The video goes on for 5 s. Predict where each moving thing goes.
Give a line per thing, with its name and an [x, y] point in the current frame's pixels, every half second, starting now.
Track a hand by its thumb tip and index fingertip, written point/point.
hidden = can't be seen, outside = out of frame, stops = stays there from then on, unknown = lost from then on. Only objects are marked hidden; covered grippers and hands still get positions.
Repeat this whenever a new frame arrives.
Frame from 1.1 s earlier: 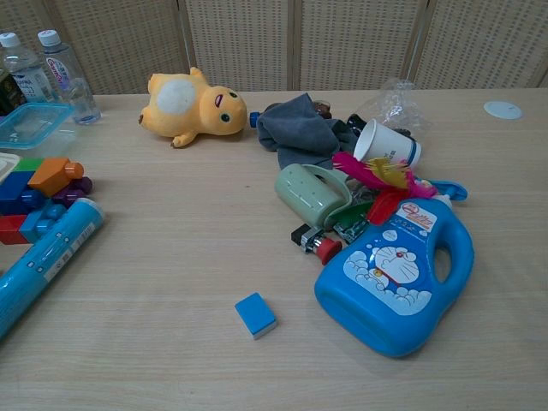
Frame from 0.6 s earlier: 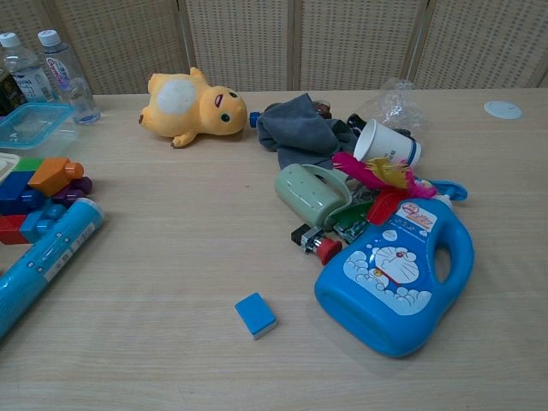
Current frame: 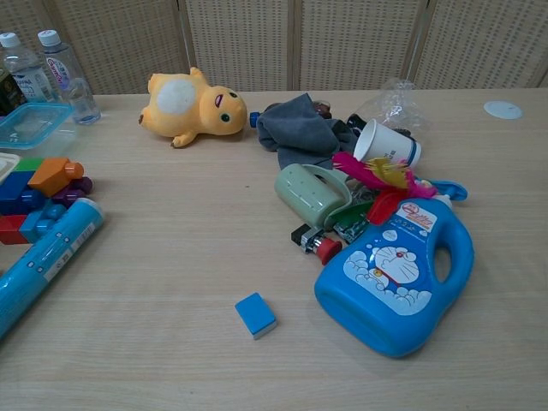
right robot hand: outside [537, 157]/[502, 57] [470, 188]/[436, 107] [441, 212]/[408, 145] [428, 210]/[396, 147] [423, 205]/[386, 141] [413, 206]/[378, 145] [418, 213]/[402, 175] [438, 205]/[424, 180] [385, 203]/[360, 164] [384, 204]/[364, 167]

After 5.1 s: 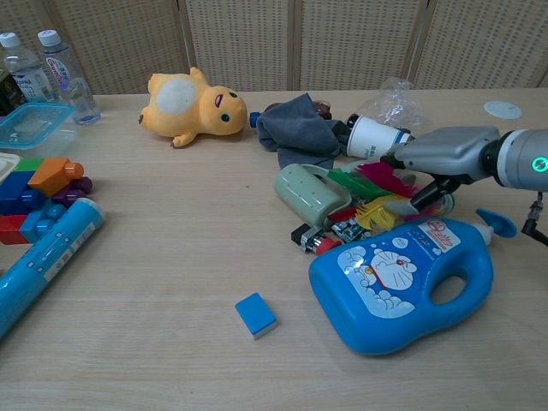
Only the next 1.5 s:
colorful feather shuttlecock: [391, 194] [392, 196] [393, 187] [398, 126]
white paper cup: [378, 141] [378, 141] [382, 142] [388, 148]
right robot hand: [384, 205]/[365, 167] [404, 198]/[387, 175] [402, 181]/[398, 177] [409, 119]/[407, 122]

